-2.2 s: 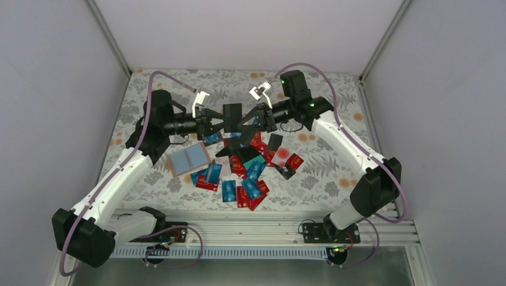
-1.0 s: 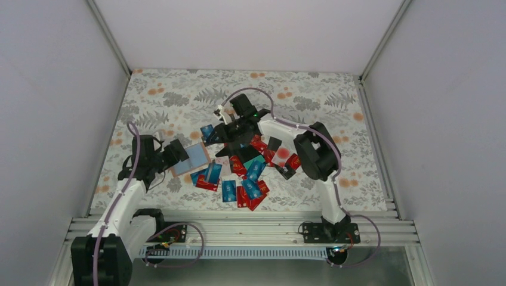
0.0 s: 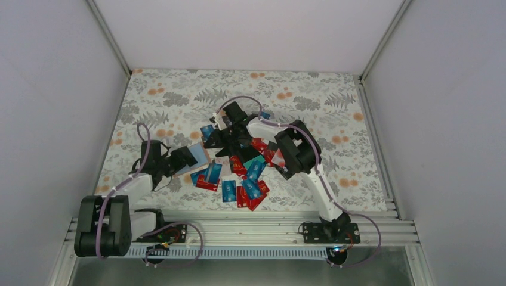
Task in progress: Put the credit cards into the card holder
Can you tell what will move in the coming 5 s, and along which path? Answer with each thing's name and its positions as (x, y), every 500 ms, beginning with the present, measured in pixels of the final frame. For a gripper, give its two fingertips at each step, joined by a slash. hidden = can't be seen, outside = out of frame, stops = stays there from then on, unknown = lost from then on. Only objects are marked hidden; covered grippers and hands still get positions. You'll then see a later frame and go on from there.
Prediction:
black credit card: (187, 156) (189, 157) (191, 157) (194, 156) (198, 153) stops
robot's left gripper: (188, 157)/(188, 157) (191, 159)/(191, 159) (194, 159)/(195, 159) (197, 156)/(197, 156) (200, 154)/(201, 154) (199, 154)/(207, 150) (193, 154)/(211, 146) (187, 155)/(208, 149) (183, 155)/(193, 153) stops

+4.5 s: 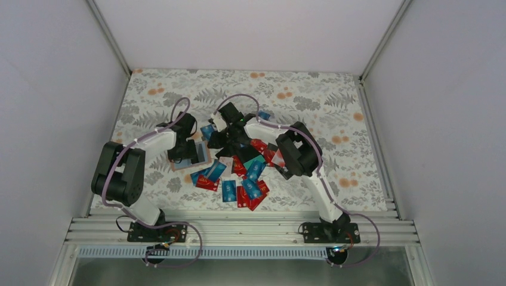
tan card holder with blue sleeves: (190, 156) (190, 156) (192, 158) (193, 159) (193, 159) (192, 159) (194, 159) (200, 159) (207, 158) stops
robot's left gripper: (181, 157)/(188, 156) (181, 156)/(192, 154) (181, 149)/(195, 147) (169, 164)/(184, 160) (167, 163)/(175, 160) (173, 164)/(174, 164) (176, 163)/(177, 163) (187, 159)/(188, 159) (199, 156)/(200, 156) stops
robot's right gripper: (208, 147)/(211, 146) (207, 148)/(210, 147) (210, 148)/(213, 148) (212, 147)/(218, 146) (211, 149)/(216, 148) (205, 151)/(210, 151) (206, 152)/(210, 152) (206, 148)/(210, 148) (204, 152)/(207, 152) (202, 157)/(206, 158) (205, 150)/(208, 151)

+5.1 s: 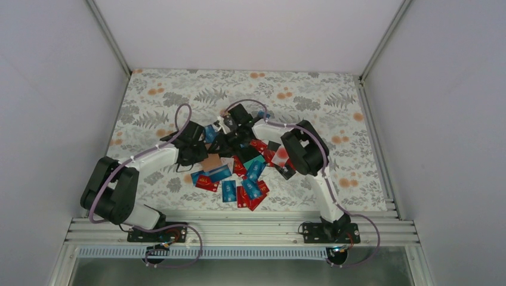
robot's left gripper: (200, 156)/(201, 156) (201, 155)/(202, 154) (204, 154)/(206, 153) (201, 155)/(209, 152) (198, 156)/(209, 153) (193, 145)/(201, 142) (195, 148)/(198, 148) stops

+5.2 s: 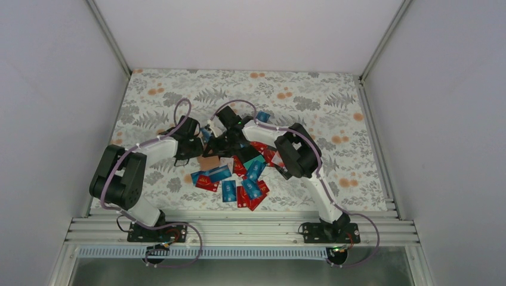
robot's left gripper: (195, 152)/(197, 151) (195, 152)/(197, 151) (193, 150)/(196, 150) (200, 143)/(203, 143) (204, 147)/(207, 146) (205, 147)/(208, 147) (207, 146)/(209, 146) (210, 145)/(212, 145) (209, 146)/(211, 146) (209, 143)/(212, 143) (211, 150)/(214, 150)
robot's right gripper: (205, 156)/(205, 155) (207, 155)/(207, 154) (206, 156)/(207, 156) (208, 156)/(208, 156) (209, 156)/(210, 156) (211, 158)/(212, 158) stops

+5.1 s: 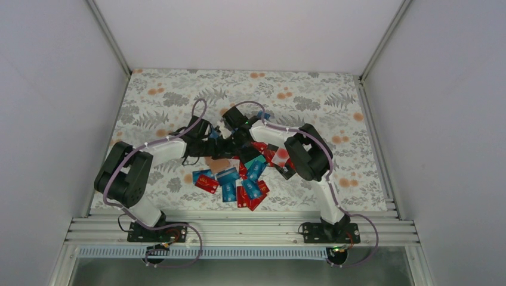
robot's left gripper: (211, 150)/(214, 150) (211, 150)/(214, 150) (210, 150)/(213, 150) (203, 149)/(206, 148) (169, 111)/(196, 108) (142, 108)/(170, 104) (146, 129)/(169, 124) (146, 125)/(169, 123) (149, 123)/(174, 123) stops
robot's right gripper: (214, 158)/(215, 158) (215, 159)/(216, 159) (215, 161)/(216, 161) (210, 157)/(216, 158) (226, 97)/(244, 93) (297, 95)/(324, 95) (325, 116)/(347, 123) (316, 119)/(338, 122) (312, 121)/(335, 120) stops

